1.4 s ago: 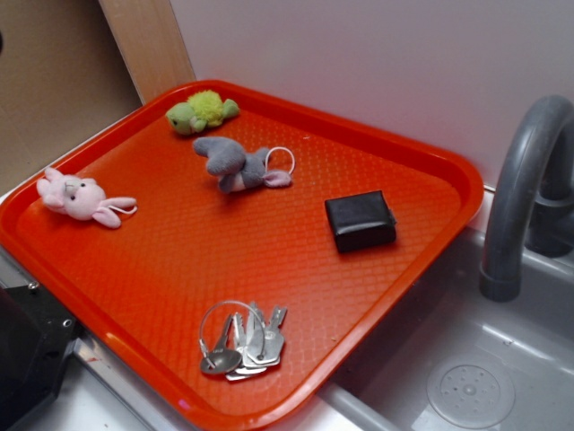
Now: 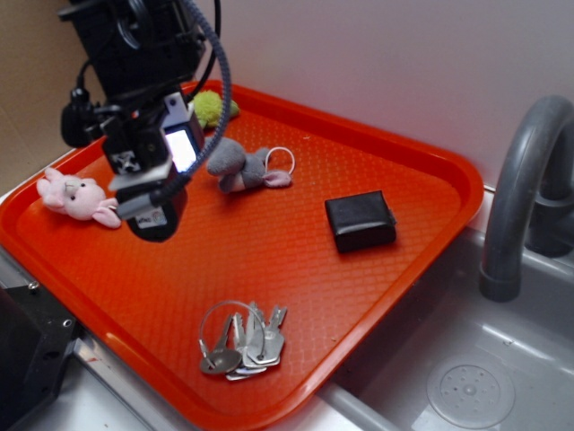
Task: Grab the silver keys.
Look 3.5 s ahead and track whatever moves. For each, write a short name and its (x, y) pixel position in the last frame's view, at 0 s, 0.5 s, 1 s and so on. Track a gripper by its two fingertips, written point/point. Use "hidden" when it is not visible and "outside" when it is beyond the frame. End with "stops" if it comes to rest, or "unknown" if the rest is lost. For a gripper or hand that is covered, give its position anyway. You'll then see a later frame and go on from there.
silver keys on a wire ring: (244, 343) (244, 343) (244, 343) (244, 343) (243, 343) (239, 342) (155, 237) (108, 101)
robot's right gripper: (195, 171)/(177, 219) (196, 172)/(178, 219) (230, 245)/(214, 297) (261, 310)/(234, 368) (261, 341)/(234, 383) (251, 347)/(240, 366) (154, 215)/(155, 233) (92, 10)/(103, 21)

